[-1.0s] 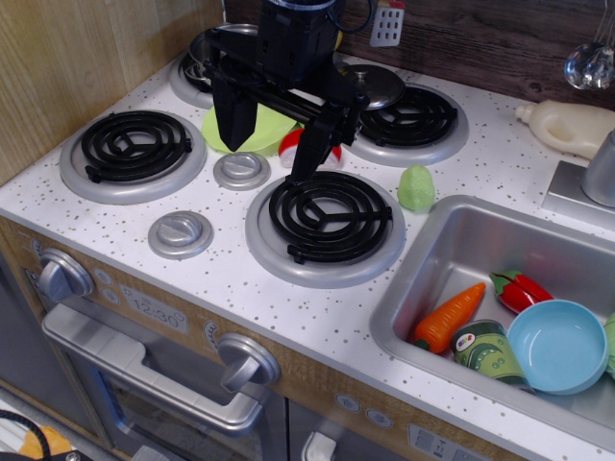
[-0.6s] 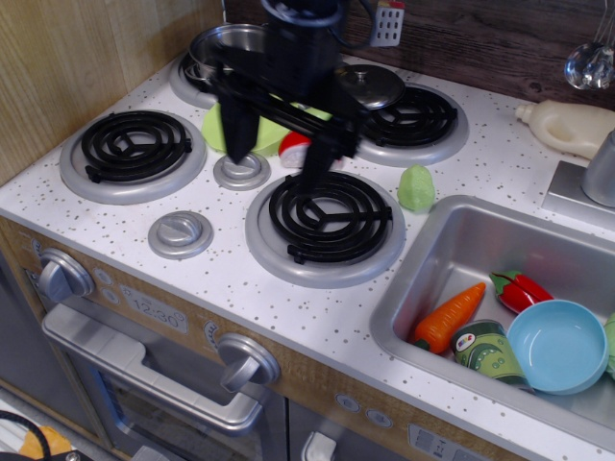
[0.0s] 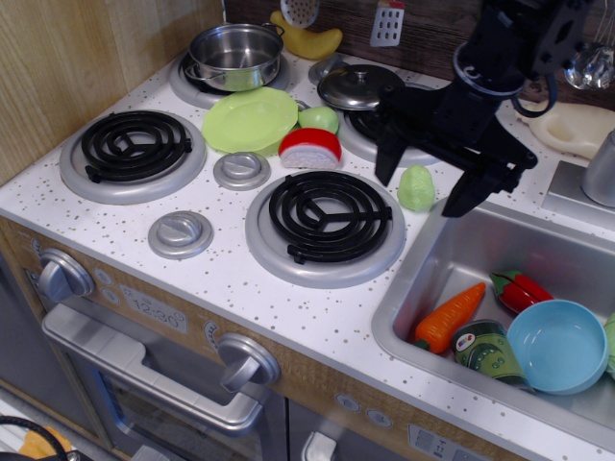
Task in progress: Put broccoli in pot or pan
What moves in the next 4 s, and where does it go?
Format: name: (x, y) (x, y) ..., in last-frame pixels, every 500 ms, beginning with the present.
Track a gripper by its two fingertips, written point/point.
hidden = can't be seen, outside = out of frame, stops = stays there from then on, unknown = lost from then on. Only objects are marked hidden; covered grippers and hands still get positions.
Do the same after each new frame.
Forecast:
light green toy broccoli: (416, 188) (416, 188) (419, 189) (422, 191) (399, 174) (351, 136) (280, 73) (233, 2) (226, 0)
black robot gripper: (383, 184)/(449, 216) (393, 166)/(450, 194) (394, 172)/(447, 196) (394, 188)/(445, 210) (373, 173)/(419, 195) (327, 133)/(369, 158) (256, 69)/(296, 96) (218, 2)/(248, 20) (211, 0)/(241, 16)

